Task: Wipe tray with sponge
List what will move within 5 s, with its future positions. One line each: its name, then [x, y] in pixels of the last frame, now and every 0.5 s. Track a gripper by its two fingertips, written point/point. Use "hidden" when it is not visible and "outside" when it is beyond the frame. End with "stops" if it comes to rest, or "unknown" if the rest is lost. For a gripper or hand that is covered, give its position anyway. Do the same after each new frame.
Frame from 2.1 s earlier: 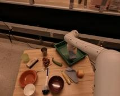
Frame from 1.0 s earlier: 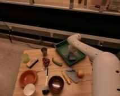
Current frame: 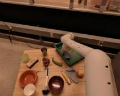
blue-gray sponge: [66, 55] [64, 55] [72, 55] [76, 55] [73, 55] [71, 56] [68, 56] [69, 56] [72, 56] [73, 56] [69, 56]
robot's right gripper: [66, 53]/[66, 53] [65, 52]/[64, 52] [73, 52]/[73, 52] [77, 52]/[76, 52] [75, 53]/[74, 52] [72, 53]/[71, 53] [67, 53]/[67, 53] [68, 53]/[67, 53] [74, 53]/[74, 52] [74, 54]/[73, 53] [68, 54]/[68, 54]

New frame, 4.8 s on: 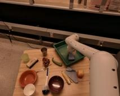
blue-gray sponge: [71, 57] [65, 56] [67, 58] [69, 57] [71, 56] [73, 56] [73, 54] [70, 53] [70, 54] [71, 56] [72, 55]
robot's right gripper: [71, 54]/[71, 54] [65, 54]/[65, 53] [67, 55]/[67, 54] [69, 56]/[69, 56] [74, 57]/[73, 56] [74, 53]/[73, 53] [74, 52]/[73, 51] [71, 51]/[70, 51] [70, 51]/[69, 50] [72, 54]/[71, 54] [73, 51]/[72, 51]

